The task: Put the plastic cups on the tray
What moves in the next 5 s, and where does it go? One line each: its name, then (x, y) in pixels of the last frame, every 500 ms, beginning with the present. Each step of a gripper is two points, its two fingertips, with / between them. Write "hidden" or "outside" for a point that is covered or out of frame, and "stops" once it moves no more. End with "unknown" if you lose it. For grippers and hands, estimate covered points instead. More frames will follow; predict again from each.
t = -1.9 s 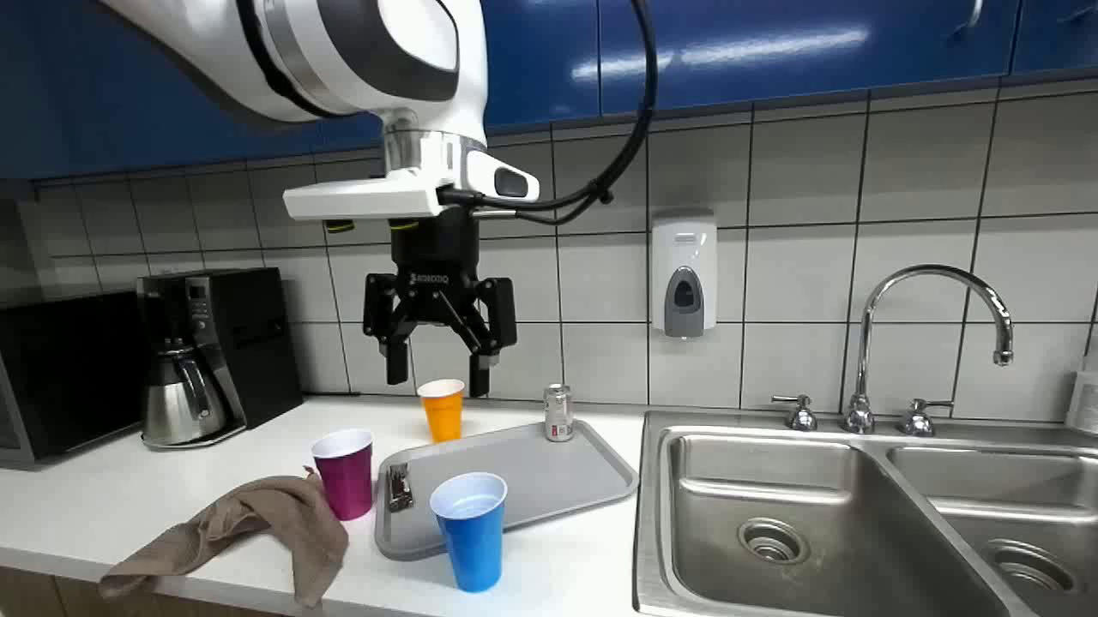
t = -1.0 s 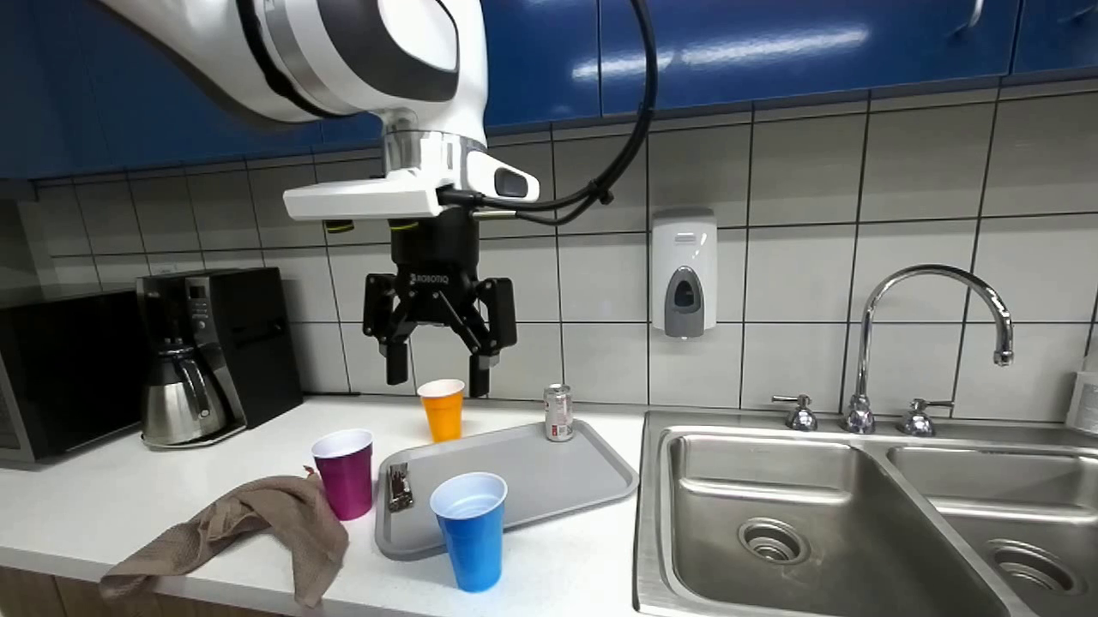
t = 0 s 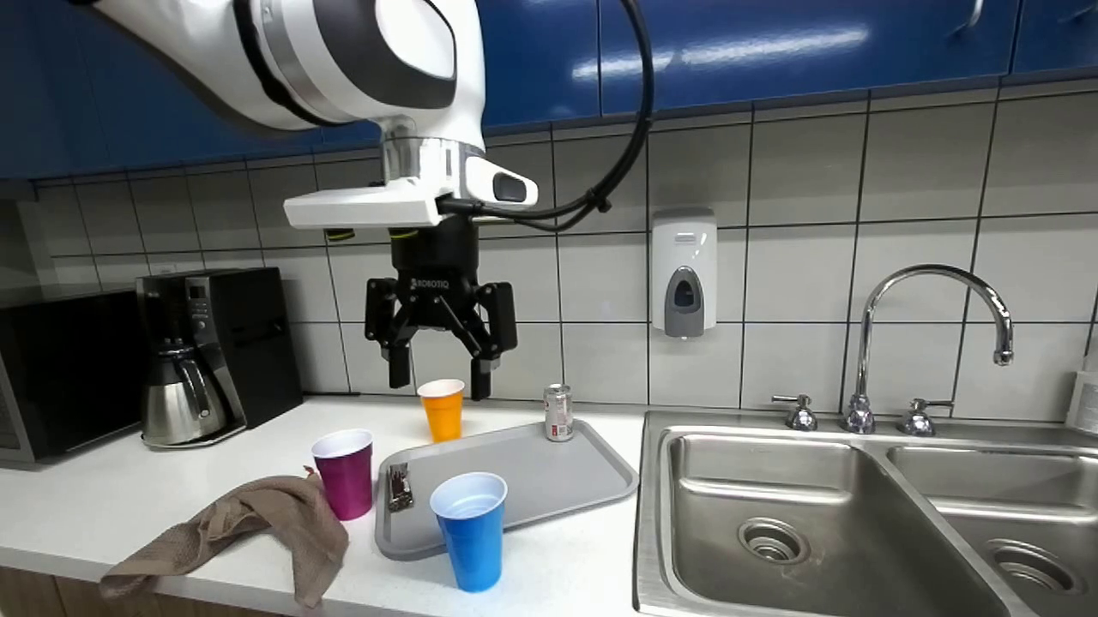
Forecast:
gripper: (482, 398)/(405, 388) (481, 419)/(406, 411) (471, 437)/(401, 430) (464, 458)/(400, 450) (466, 475)/(407, 466) (466, 493)/(411, 483) (470, 500)/(418, 491) (474, 504)/(425, 495) (466, 503)/(433, 497) (455, 502)/(450, 501) (450, 495)/(447, 495)

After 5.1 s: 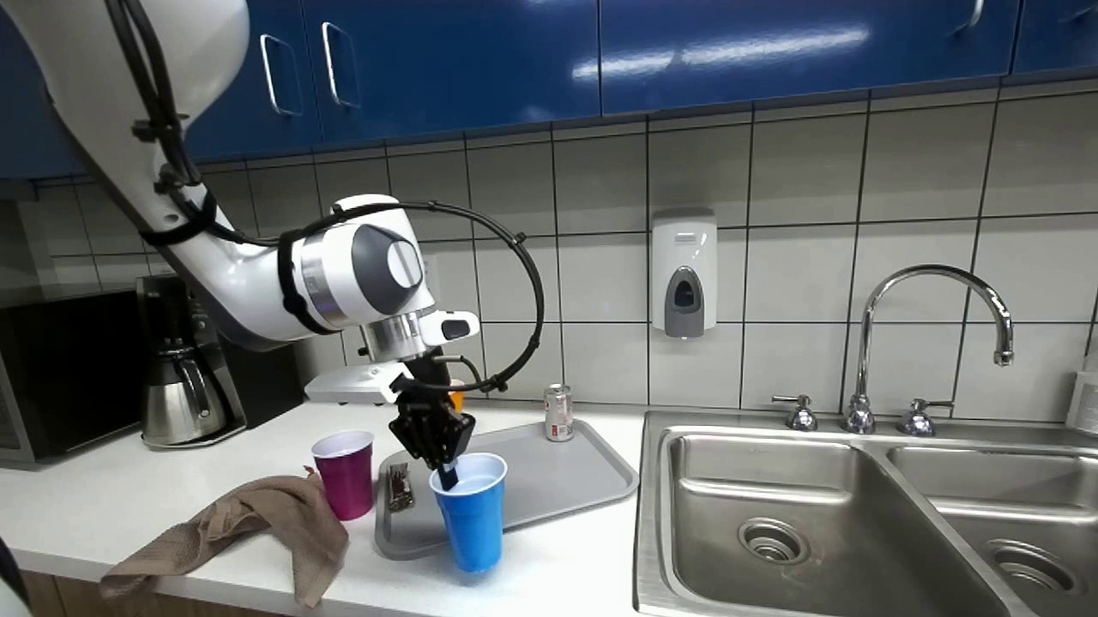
blue plastic cup: (472, 511) (473, 489) (457, 472) (439, 480) stops
gripper: (451, 486)/(448, 486) (453, 467)/(451, 466) (437, 449)/(435, 449) (420, 458)/(418, 458) (420, 463)/(418, 463) (427, 460)/(425, 460) (437, 463)/(426, 462) (449, 461)/(415, 459) (452, 449)/(410, 448) stops

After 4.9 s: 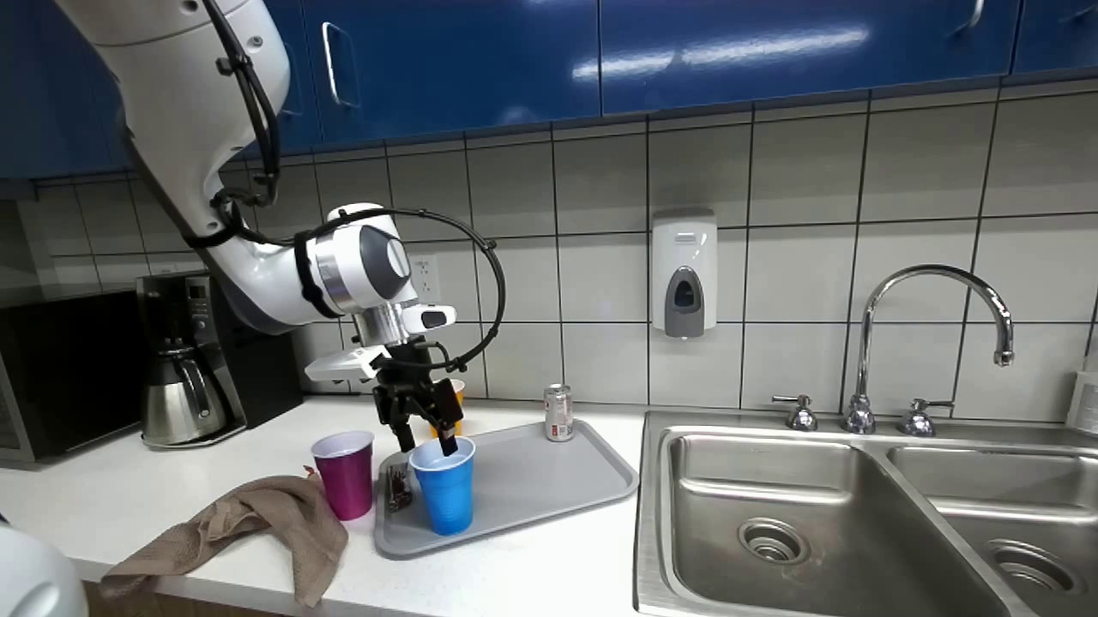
gripper: (452, 452)/(410, 450) (452, 452)/(410, 450) (452, 452)/(410, 451) (451, 435)/(410, 433) (428, 425)/(387, 422) (388, 428)/(348, 423) (376, 440)/(337, 433) (364, 458)/(330, 446) (361, 470)/(330, 456) (371, 470)/(344, 455) (366, 475)/(351, 466)

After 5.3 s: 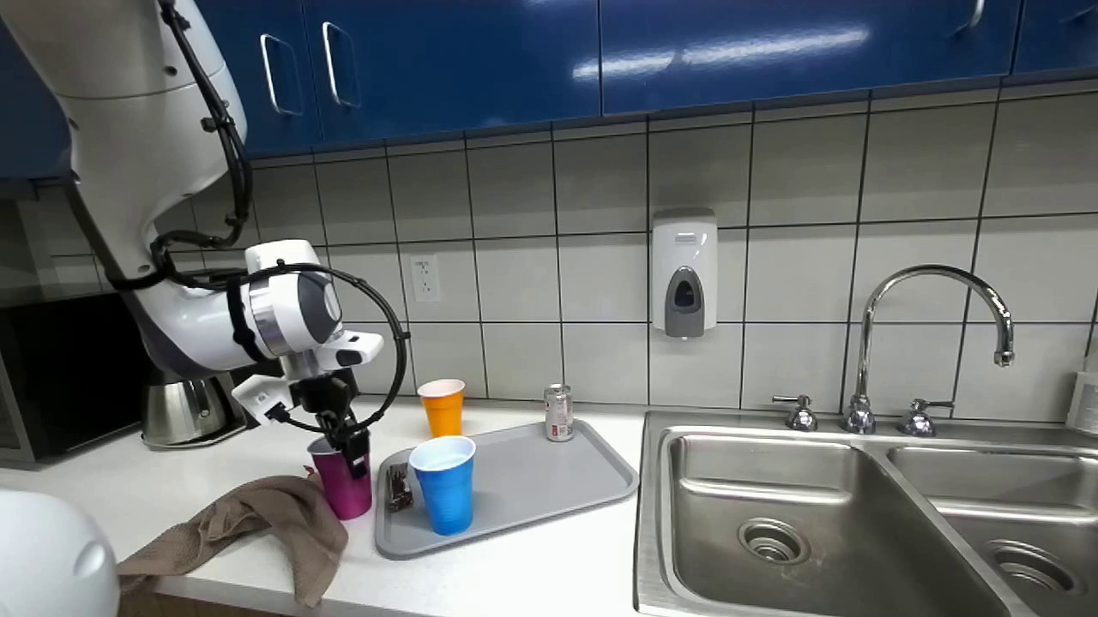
purple plastic cup: (343, 473) (341, 473) (338, 465) (347, 445) (377, 429) (404, 427) (418, 431) (424, 434) (424, 436) (431, 442) (437, 447)
gripper: (362, 475)/(355, 471) (357, 471)/(356, 471) (350, 467)/(349, 467) (359, 443)/(358, 443) (388, 427)/(387, 426) (417, 424)/(416, 424) (433, 430)/(432, 429) (440, 433)/(439, 433) (440, 437)/(439, 437) (449, 443)/(448, 443) (457, 448)/(456, 448)

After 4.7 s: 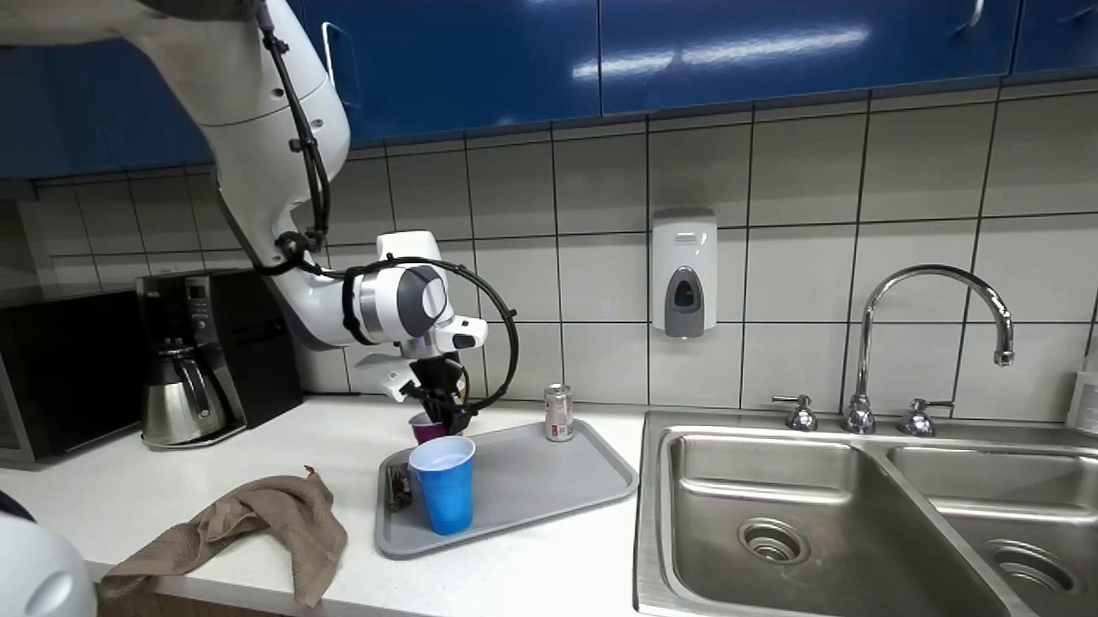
gripper: (455, 448)/(454, 447) (457, 449)/(456, 448) (458, 449)/(457, 449) (463, 461)/(451, 455) (470, 464)/(440, 451) (475, 452)/(443, 438) (482, 439)/(450, 426) (475, 432)/(443, 419) (470, 419)/(438, 407) (470, 403)/(438, 391) (474, 388)/(441, 376)

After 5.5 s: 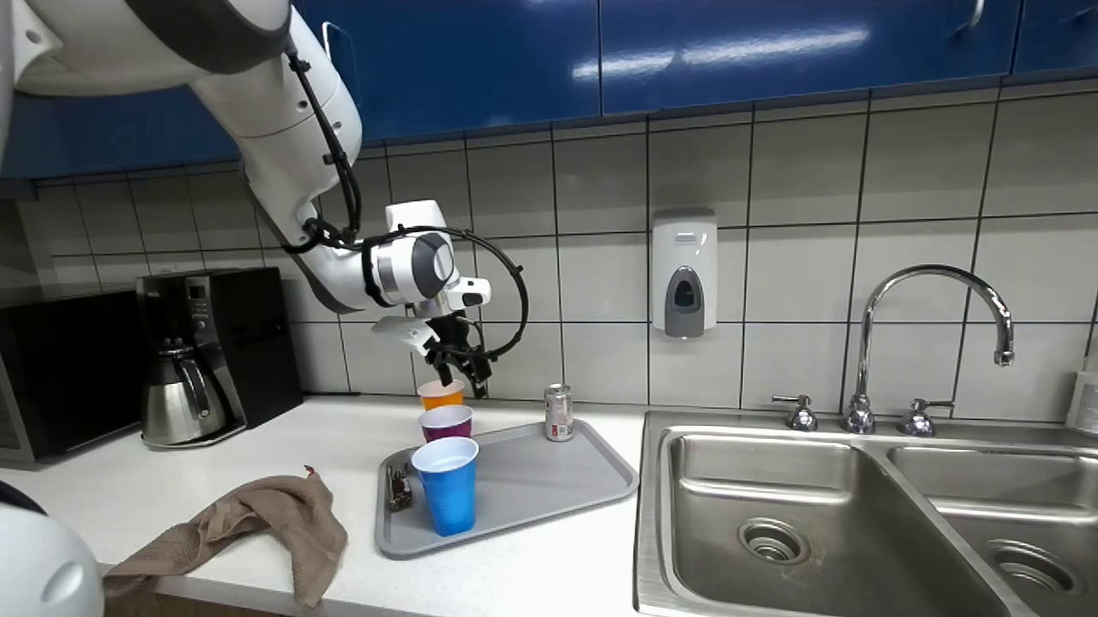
orange plastic cup: (443, 410) (443, 410) (442, 410) (442, 410) (441, 410) (440, 410) (439, 408) (452, 393) (464, 395) (475, 402) (486, 408)
gripper: (481, 396)/(448, 385) (488, 397)/(456, 386) (486, 398)/(456, 387) (477, 403)/(447, 393) (468, 410)/(448, 404) (458, 413)/(455, 412) (457, 410)/(456, 410) (464, 393)/(464, 393) (488, 385)/(488, 385) (504, 394)/(504, 393) (501, 410)/(500, 410)

